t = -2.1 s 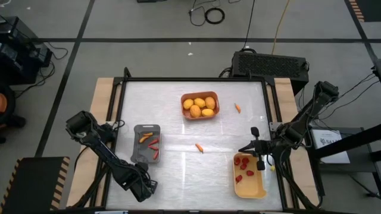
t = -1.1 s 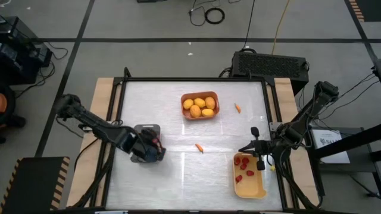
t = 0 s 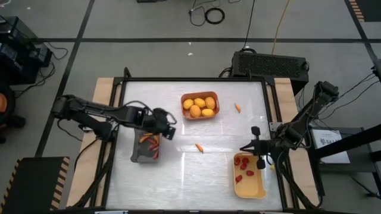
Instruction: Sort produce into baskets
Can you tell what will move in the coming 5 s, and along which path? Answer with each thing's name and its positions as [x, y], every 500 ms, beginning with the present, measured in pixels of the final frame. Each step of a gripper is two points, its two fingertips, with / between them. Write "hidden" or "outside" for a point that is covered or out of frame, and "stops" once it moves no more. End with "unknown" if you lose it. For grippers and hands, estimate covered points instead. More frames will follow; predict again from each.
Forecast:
small orange carrot: [238, 108] [238, 108] [238, 108] [238, 108] [238, 108] [238, 108] [238, 108] [238, 108] [237, 109] [236, 116] [228, 124]
robot's left gripper: [168, 130]/[171, 132] [200, 121]/[202, 124] [235, 108]/[236, 113] [240, 96]/[241, 101] [237, 94]/[238, 98] [232, 91]/[233, 95] [216, 90]/[217, 95] [205, 86]/[206, 90] [195, 87]/[197, 92] [179, 94]/[182, 99] [214, 122]/[214, 127]
robot's right gripper: [240, 149]/[240, 149] [241, 143]/[241, 143] [243, 140]/[243, 140] [243, 139]/[243, 138] [244, 119]/[244, 119] [243, 108]/[243, 108] [239, 106]/[242, 104] [235, 111]/[241, 106] [237, 113]/[240, 110] [238, 116]/[238, 115] [227, 126]/[227, 126]

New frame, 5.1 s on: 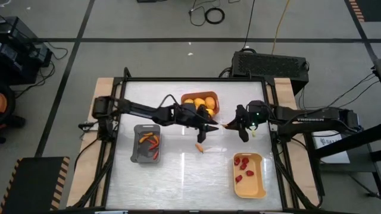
small orange carrot: [226, 126] [225, 128] [225, 129] [225, 129] [224, 130] [224, 130] [224, 129] [224, 128] [223, 131] [210, 132] [186, 139]
robot's left gripper: [217, 124]/[218, 129] [222, 124]/[222, 129] [222, 123]/[222, 128] [222, 126]/[221, 131] [222, 126]/[221, 131] [221, 127]/[221, 131] [221, 127]/[221, 131] [221, 127]/[221, 130] [220, 129]/[220, 129] [211, 131]/[211, 131] [187, 134]/[187, 134]

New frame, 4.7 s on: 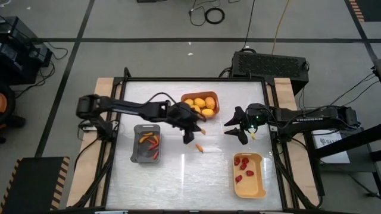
small orange carrot: [202, 131] [175, 144] hidden hidden hidden [155, 152] stops
yellow basket with strawberries: [249, 175] [249, 175] [249, 175] [249, 175] [249, 175] [249, 175] [249, 175] [249, 176] [251, 185] stops
robot's left gripper: [202, 130]/[202, 130] [175, 142]/[175, 142] [159, 145]/[159, 145] [150, 140]/[150, 140] [150, 140]/[152, 142] [155, 138]/[158, 142] [196, 140]/[196, 145] [207, 146]/[207, 151] [207, 143]/[205, 152] [202, 141]/[200, 150] [201, 142]/[199, 150]
robot's right gripper: [224, 132]/[224, 126] [224, 136]/[224, 129] [226, 143]/[225, 136] [227, 149]/[226, 142] [229, 155]/[227, 148] [227, 154]/[226, 147] [225, 156]/[225, 150] [229, 163]/[229, 156] [227, 167]/[228, 159] stops

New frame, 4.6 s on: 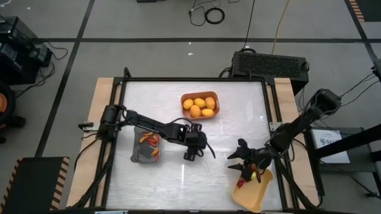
robot's left gripper: [202, 140]/[200, 149] [201, 143]/[199, 149] [199, 144]/[199, 145] [179, 140]/[179, 140] [150, 138]/[150, 138] [145, 142]/[145, 142] [144, 139]/[146, 144] [144, 139]/[146, 144] [145, 138]/[147, 143] [145, 137]/[147, 142] [148, 137]/[150, 142]
robot's right gripper: [228, 167]/[227, 159] [228, 167]/[227, 159] [229, 169]/[228, 161] [243, 191]/[240, 183] [258, 185]/[257, 177] [256, 182]/[256, 173] [257, 181]/[255, 173] [251, 176]/[248, 168] [243, 177]/[237, 171] [244, 187]/[236, 183] [238, 206]/[231, 201]

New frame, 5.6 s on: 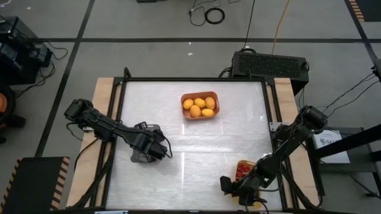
robot's left gripper: [150, 138]/[152, 143] [151, 137]/[153, 143] [152, 137]/[154, 142] [162, 136]/[164, 142] [169, 124]/[170, 129] [156, 117]/[157, 122] [150, 115]/[151, 120] [150, 116]/[151, 121] [152, 123]/[152, 128] stops
robot's right gripper: [232, 197]/[225, 195] [239, 198]/[235, 198] [240, 201]/[236, 200] [242, 199]/[235, 195] [232, 173]/[230, 170] [232, 141]/[232, 141] [236, 128]/[236, 128] [235, 130]/[235, 130] [234, 126]/[234, 126] stops

